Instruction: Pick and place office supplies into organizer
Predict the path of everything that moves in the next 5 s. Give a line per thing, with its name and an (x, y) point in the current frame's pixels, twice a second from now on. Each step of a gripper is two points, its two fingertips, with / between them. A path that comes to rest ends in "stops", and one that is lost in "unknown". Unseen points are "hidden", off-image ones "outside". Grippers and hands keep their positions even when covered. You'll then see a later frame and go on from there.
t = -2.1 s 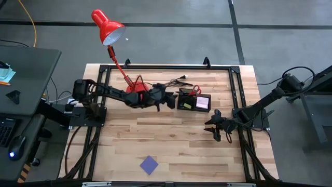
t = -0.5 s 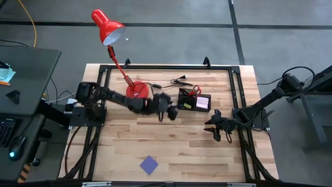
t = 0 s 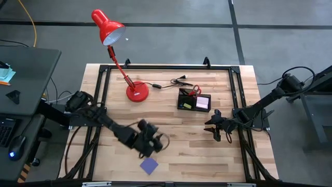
robot's left gripper: (160, 128)/(164, 133) (152, 155)/(147, 169) (153, 164)/(147, 173) (155, 167)/(148, 176) (154, 162)/(144, 173) (154, 159)/(144, 170) (155, 160)/(145, 172) (154, 161)/(145, 171) (154, 161)/(146, 170) (152, 163)/(148, 168) (158, 158)/(155, 162)

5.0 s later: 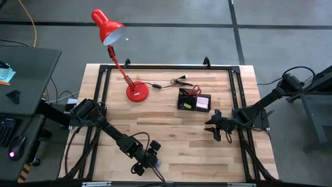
purple sticky note pad: (153, 162) (158, 156) (166, 148) (171, 141) (173, 139) (174, 135) (176, 129) (178, 125) stops
robot's left gripper: (158, 158)/(155, 162) (162, 153)/(160, 157) (170, 149)/(168, 153) (176, 136)/(175, 140) (177, 137)/(176, 141) (177, 133)/(177, 137) (180, 124)/(180, 128) stops
robot's right gripper: (204, 129)/(204, 124) (204, 129)/(204, 124) (204, 129)/(204, 124) (204, 129)/(204, 124) (203, 125)/(203, 119) (199, 120)/(200, 116) (197, 117)/(197, 115) (186, 129)/(186, 127) (180, 133)/(182, 130) (182, 130)/(183, 128) (181, 127)/(183, 124)

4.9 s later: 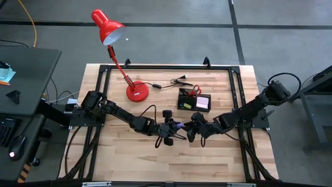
purple sticky note pad: (176, 126) (177, 126) (178, 123) (187, 118) (197, 112) (209, 103) (206, 101) (205, 100) (203, 102) (201, 103) (200, 104)
robot's left gripper: (180, 124)/(180, 128) (181, 124)/(181, 128) (179, 124)/(180, 128) (168, 124)/(169, 128) (165, 145)/(164, 150) (158, 151)/(155, 155) (157, 151)/(154, 155) (157, 151)/(154, 155) (157, 151)/(154, 155) (157, 151)/(154, 155) (158, 148)/(156, 152)
robot's right gripper: (181, 127)/(183, 124) (181, 127)/(182, 125) (183, 125)/(183, 125) (187, 123)/(187, 123) (200, 116)/(200, 116) (211, 106)/(211, 106) (210, 105)/(210, 105) (208, 101)/(208, 101) (206, 103)/(206, 103) (204, 103)/(206, 102) (202, 107)/(207, 104)

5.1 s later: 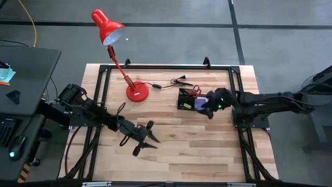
robot's left gripper: (160, 143)/(158, 148) (153, 119)/(152, 124) (145, 113)/(145, 117) (138, 109)/(138, 113) (133, 107)/(133, 111) stops
robot's right gripper: (199, 111)/(202, 107) (200, 129)/(196, 119) (205, 131)/(201, 122) (209, 128)/(204, 119) (213, 125)/(208, 116) stops

